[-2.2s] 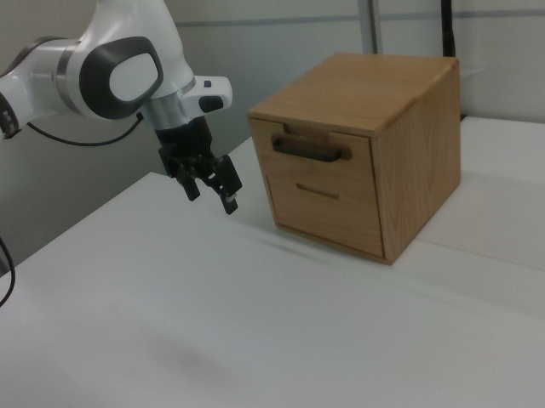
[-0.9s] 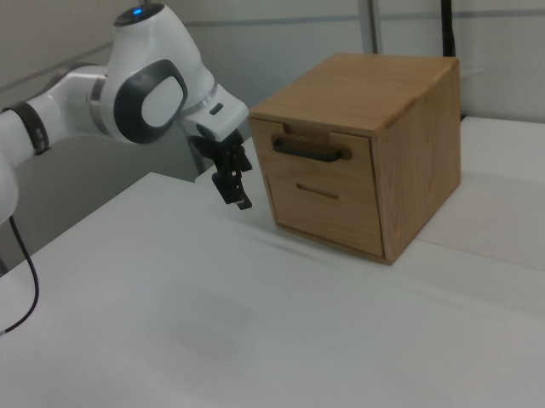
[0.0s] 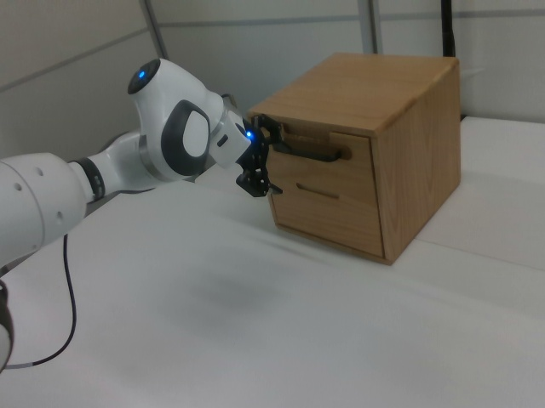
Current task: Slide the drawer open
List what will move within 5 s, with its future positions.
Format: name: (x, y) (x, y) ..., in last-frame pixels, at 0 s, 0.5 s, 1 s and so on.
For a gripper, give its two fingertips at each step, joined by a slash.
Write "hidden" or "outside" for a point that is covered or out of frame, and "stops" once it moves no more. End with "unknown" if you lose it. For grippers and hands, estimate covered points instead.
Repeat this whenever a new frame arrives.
wooden drawer with black handle: (337, 152) (337, 152) (334, 155) (331, 158) (327, 161) (314, 171) (298, 183) (283, 195) (274, 202) stops
gripper: (280, 191)/(288, 152) (293, 181)/(301, 144) (299, 175)/(304, 152) (304, 170)/(305, 168) (300, 175)/(301, 173) (287, 190)/(288, 188) (265, 207)/(266, 205) (241, 227)/(242, 224) (230, 232)/(231, 230) (212, 236)/(219, 219) (204, 237)/(218, 197)

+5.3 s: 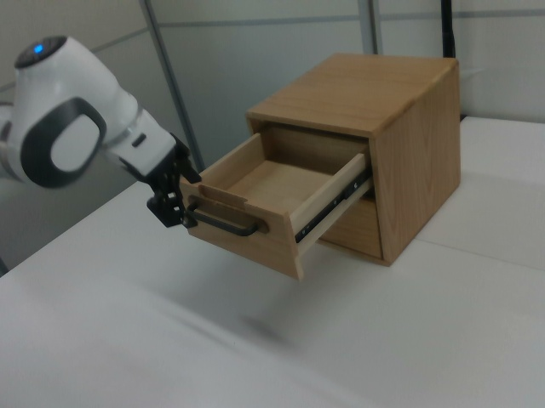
gripper: (195, 225)/(199, 184) (170, 236)/(154, 209) (174, 247)/(144, 230) (175, 247)/(143, 231) (176, 249)/(144, 233) (178, 253)/(146, 236) (180, 247)/(146, 231) (177, 251)/(144, 235) (178, 248)/(144, 233) (176, 247)/(142, 232) (173, 251)/(139, 236)

